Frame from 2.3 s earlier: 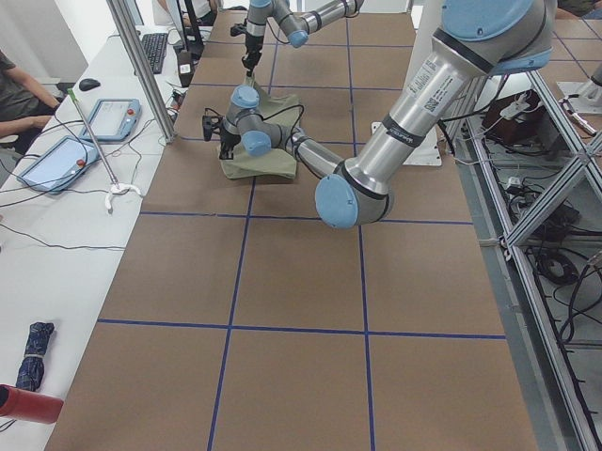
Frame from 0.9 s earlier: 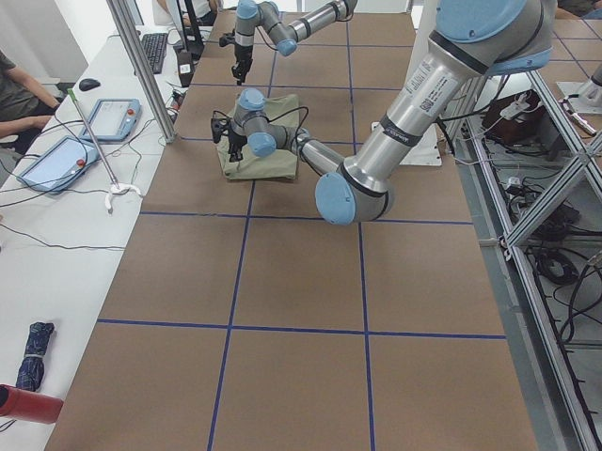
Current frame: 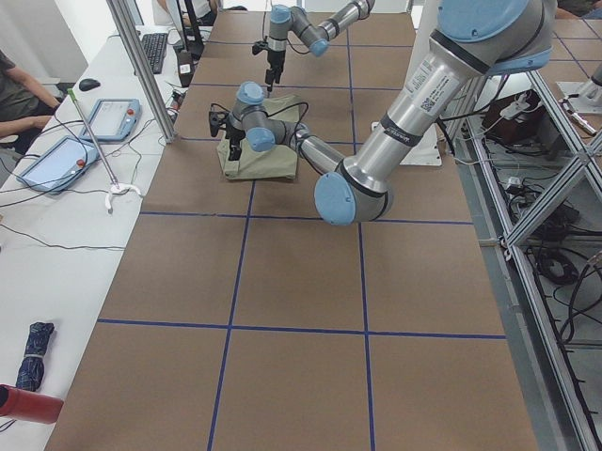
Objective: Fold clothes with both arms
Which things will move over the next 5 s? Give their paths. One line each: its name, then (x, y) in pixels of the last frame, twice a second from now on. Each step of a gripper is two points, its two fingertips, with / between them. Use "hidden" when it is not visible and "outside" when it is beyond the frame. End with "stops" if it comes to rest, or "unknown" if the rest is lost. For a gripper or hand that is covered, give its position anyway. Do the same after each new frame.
olive green garment: (261, 138) (261, 138) (261, 138) (261, 138) (276, 130) (295, 121) (303, 119) (309, 118) stops
robot's left gripper: (231, 161)/(228, 141) (232, 156)/(229, 136) (232, 155)/(230, 135) (232, 155)/(230, 135) (233, 152)/(231, 132) (234, 150)/(232, 130) (235, 150)/(233, 130) (255, 150)/(254, 130) (289, 158)/(284, 139) (307, 161)/(300, 145) (305, 163)/(299, 149)
robot's right gripper: (268, 92)/(275, 84) (287, 101)/(293, 92) (289, 105)/(295, 96) (292, 104)/(293, 101) (305, 95)/(305, 95) (339, 93)/(339, 93) (360, 94)/(360, 92) (355, 91)/(357, 84) (331, 84)/(336, 79) (325, 85)/(330, 80) (324, 85)/(330, 80)

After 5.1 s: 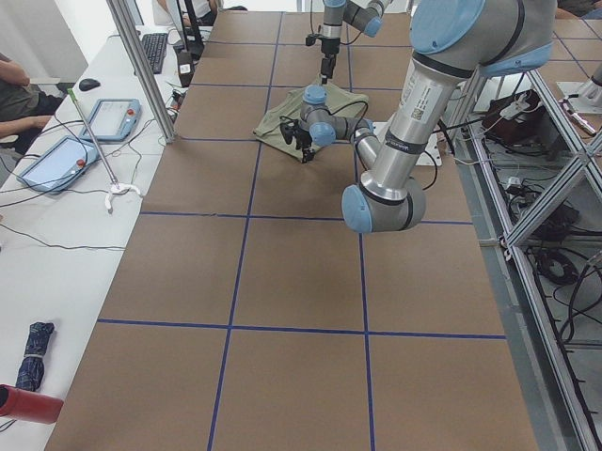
olive green garment: (310, 118) (307, 121) (303, 123) (293, 129) (281, 135) (271, 135) stops
robot's left gripper: (304, 163)/(299, 150) (302, 157)/(301, 155) (281, 155)/(280, 154) (250, 158)/(250, 157) (224, 151)/(223, 150) (211, 138)/(211, 136) (209, 144)/(209, 129) (216, 138)/(219, 119) (237, 141)/(241, 121) (243, 139)/(247, 119) (246, 138)/(251, 118)
robot's right gripper: (324, 85)/(329, 80) (323, 84)/(328, 79) (321, 83)/(327, 78) (320, 83)/(326, 78) (319, 83)/(325, 78) (319, 83)/(324, 78) (318, 84)/(324, 79) (315, 92)/(321, 85) (314, 109)/(319, 98) (320, 119)/(320, 106) (321, 120)/(319, 106)

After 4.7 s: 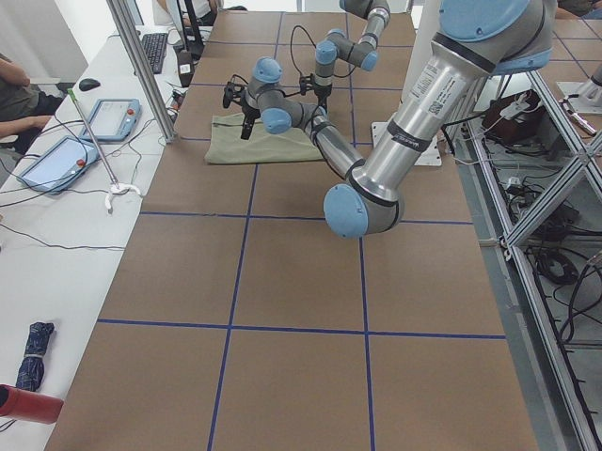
robot's left gripper: (243, 138)/(248, 118) (247, 137)/(252, 117) (247, 136)/(252, 116) (247, 135)/(252, 114) (250, 130)/(254, 110) (249, 133)/(254, 112) (250, 134)/(254, 113) (250, 130)/(255, 109) stops
robot's right gripper: (322, 120)/(320, 107) (320, 119)/(318, 105) (318, 116)/(316, 102) (316, 107)/(315, 93) (312, 102)/(310, 89) (302, 111)/(300, 98) (294, 121)/(292, 109) (293, 122)/(292, 115) (293, 119)/(293, 118) (294, 117)/(294, 117) (296, 111)/(296, 111)

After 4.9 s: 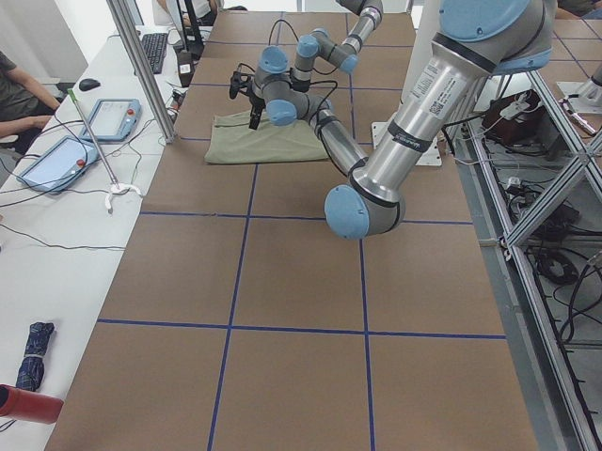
robot's left gripper: (252, 128)/(256, 107) (252, 128)/(257, 107) (251, 127)/(256, 106) (250, 120)/(255, 99) stops
robot's right gripper: (296, 113)/(296, 113) (293, 106)/(293, 106) (290, 108)/(288, 99) (292, 111)/(290, 99) (291, 113)/(289, 101) (285, 110)/(283, 97) (283, 108)/(281, 95) (284, 104)/(281, 91) (276, 100)/(274, 87) (266, 109)/(264, 96) (268, 113)/(267, 100)

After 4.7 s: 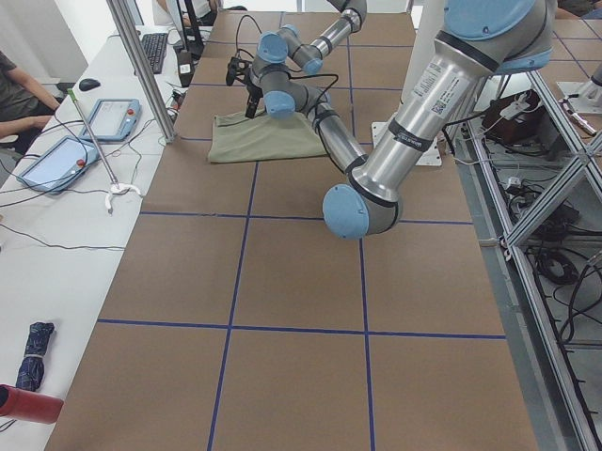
robot's right gripper: (267, 111)/(265, 98) (269, 113)/(267, 100) (265, 109)/(264, 96) (260, 105)/(260, 92) (244, 106)/(244, 92) (229, 114)/(230, 100) (224, 124)/(225, 110) (227, 126)/(227, 116) (226, 122)/(226, 118) (222, 112)/(222, 109) (220, 103)/(219, 95)

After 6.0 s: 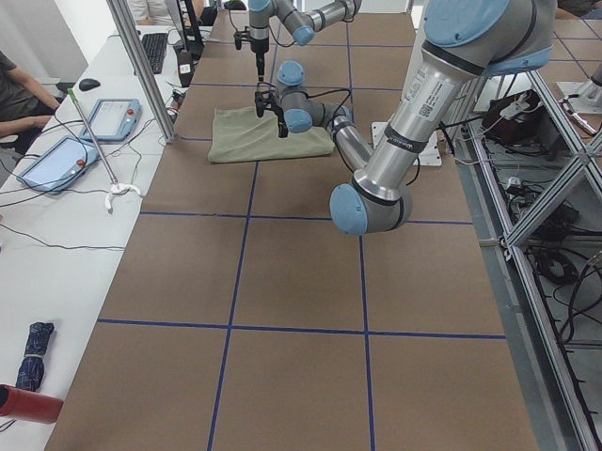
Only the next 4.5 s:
robot's left gripper: (281, 136)/(278, 116) (307, 145)/(299, 128) (320, 152)/(311, 136) (328, 153)/(319, 138) (329, 154)/(320, 140) (329, 154)/(321, 140) (329, 155)/(321, 142) (326, 150)/(325, 146) (329, 145)/(328, 144) (331, 149)/(330, 148)
robot's right gripper: (261, 82)/(260, 70) (281, 71)/(283, 62) (290, 69)/(292, 60) (290, 70)/(293, 60) (291, 70)/(293, 61) (291, 71)/(293, 61) (291, 71)/(293, 61) (292, 71)/(294, 62) (294, 74)/(297, 65) (306, 92)/(312, 82)

